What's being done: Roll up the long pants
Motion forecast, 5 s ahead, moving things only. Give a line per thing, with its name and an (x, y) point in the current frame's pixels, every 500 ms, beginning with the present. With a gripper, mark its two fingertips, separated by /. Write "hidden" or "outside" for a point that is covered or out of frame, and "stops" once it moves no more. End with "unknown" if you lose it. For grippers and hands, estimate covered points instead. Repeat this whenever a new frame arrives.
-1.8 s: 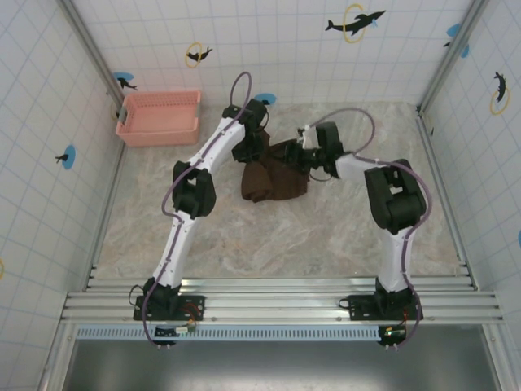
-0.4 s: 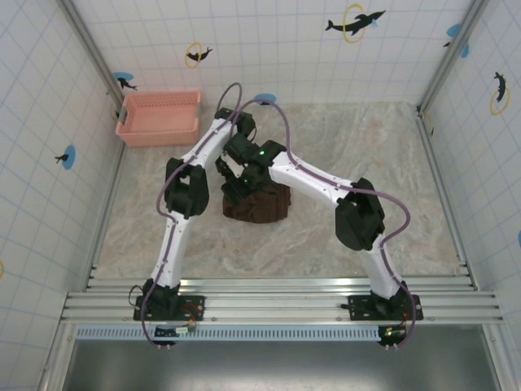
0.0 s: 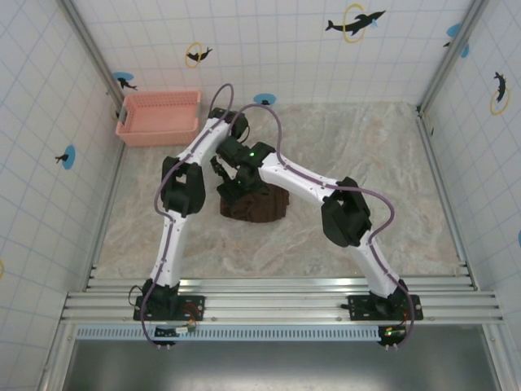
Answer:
brown long pants: (253, 191) (253, 191) (256, 188) (268, 186) (277, 185) (279, 186) (281, 187) (282, 188) (282, 189) (282, 190) (276, 191)
robot's left gripper: (227, 182)/(231, 181) (227, 183)/(231, 182) (232, 181)/(235, 179) (238, 176)/(252, 163) (231, 163)/(247, 148) (244, 175)/(260, 160) (255, 182)/(269, 161) (253, 160)/(270, 141) (258, 169)/(276, 156) (267, 172)/(269, 171) (257, 174)/(260, 173)
robot's right gripper: (226, 202)/(249, 188) (229, 199)/(241, 193) (238, 196)/(241, 194) (254, 202)/(257, 201) (267, 199)/(269, 199) (264, 198)/(265, 199) (263, 198)/(265, 199) (264, 200)/(266, 201) (265, 201)/(266, 202) (265, 201)/(268, 203) (287, 183)/(306, 182)

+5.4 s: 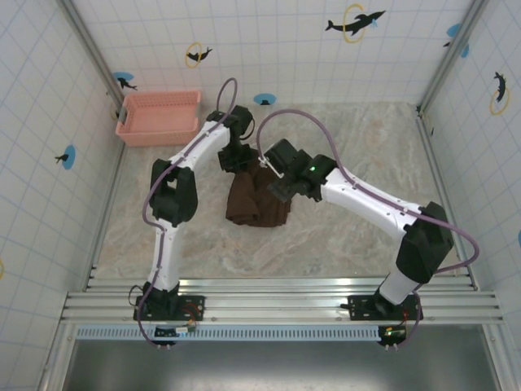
brown long pants: (258, 191) (256, 191) (258, 193) (262, 194) (265, 193) (268, 191) (271, 190) (279, 187) (296, 183) (288, 174) (278, 166)
robot's left gripper: (240, 173)/(243, 172) (235, 171)/(238, 170) (234, 177)/(238, 176) (237, 179)/(240, 178) (240, 179)/(243, 177) (241, 179)/(244, 178) (245, 180)/(248, 178) (238, 174)/(253, 161) (215, 169)/(228, 154) (220, 173)/(239, 157) (247, 169)/(266, 153)
robot's right gripper: (279, 185)/(300, 163) (242, 186)/(264, 172) (228, 198)/(249, 185) (235, 210)/(253, 191) (237, 212)/(250, 191) (245, 208)/(254, 188) (254, 199)/(256, 194) (264, 198)/(268, 194) (283, 186)/(289, 187) (282, 173)/(286, 177) (270, 169)/(274, 172)

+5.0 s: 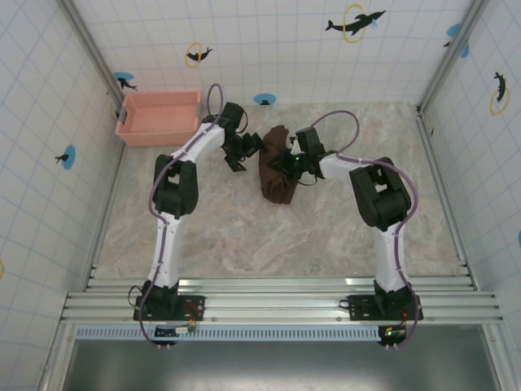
brown long pants: (278, 166) (278, 166) (279, 165) (282, 167) (279, 171) (269, 170) (269, 170) (268, 170) (266, 169) (263, 161) (258, 150)
robot's left gripper: (247, 169)/(266, 153) (256, 167)/(272, 148) (270, 161)/(276, 147) (275, 155)/(279, 150) (265, 159)/(271, 154) (259, 160)/(265, 154) (259, 160)/(265, 154) (257, 161)/(263, 155) (255, 162)/(263, 151) (250, 156)/(264, 134) (252, 158)/(266, 137)
robot's right gripper: (270, 169)/(274, 172) (271, 169)/(275, 172) (272, 169)/(275, 172) (272, 165)/(285, 172) (298, 174)/(323, 167) (273, 169)/(299, 158) (255, 180)/(278, 168) (258, 182)/(280, 169) (265, 180)/(273, 175) (265, 172)/(272, 171) (255, 160)/(260, 162)

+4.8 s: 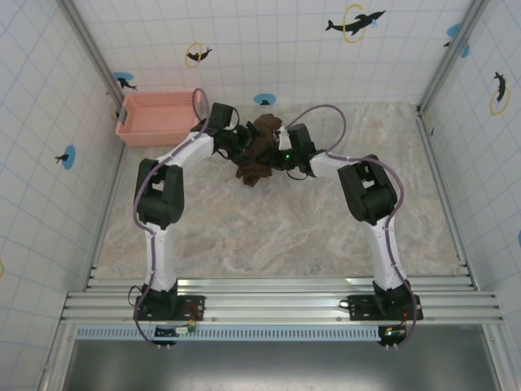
brown long pants: (259, 150) (256, 151) (253, 153) (252, 154) (253, 154) (244, 146) (201, 116) (207, 123) (217, 122) (195, 108) (173, 95)
pink plastic basket: (160, 118) (160, 118) (160, 118) (160, 118) (160, 118) (159, 118) (155, 117) (155, 120) (157, 120) (154, 123) (151, 126)
robot's left gripper: (254, 159)/(266, 137) (247, 154)/(264, 136) (231, 154)/(254, 142) (237, 154)/(258, 143) (249, 156)/(255, 153) (238, 148)/(246, 143) (197, 119)/(203, 111) (203, 125)/(207, 116) (215, 124)/(218, 115) (206, 114)/(208, 104) (174, 94)/(173, 84)
robot's right gripper: (257, 161)/(262, 163) (254, 161)/(259, 163) (252, 164)/(256, 167) (251, 165)/(255, 167) (251, 165)/(255, 167) (274, 172)/(287, 178) (287, 176)/(300, 182) stops

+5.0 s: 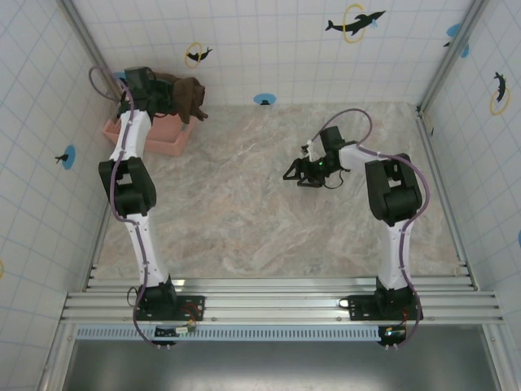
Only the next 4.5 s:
brown long pants: (173, 95) (168, 103) (159, 105) (156, 110) (154, 116) (152, 119) stops
robot's left gripper: (174, 95)/(173, 84) (169, 104)/(168, 94) (156, 105)/(155, 95) (154, 126)/(151, 108) (160, 116)/(156, 94) (144, 127)/(147, 102) (143, 159)/(162, 142) (169, 185)/(194, 185) (185, 180)/(210, 189) (183, 177)/(209, 186)
robot's right gripper: (284, 178)/(298, 184) (278, 178)/(292, 184) (270, 176)/(284, 182) (265, 174)/(279, 181) (260, 174)/(277, 182) (261, 176)/(278, 183) (282, 182)/(302, 184) (324, 173)/(350, 169) (351, 176)/(379, 171) (350, 185)/(377, 181)

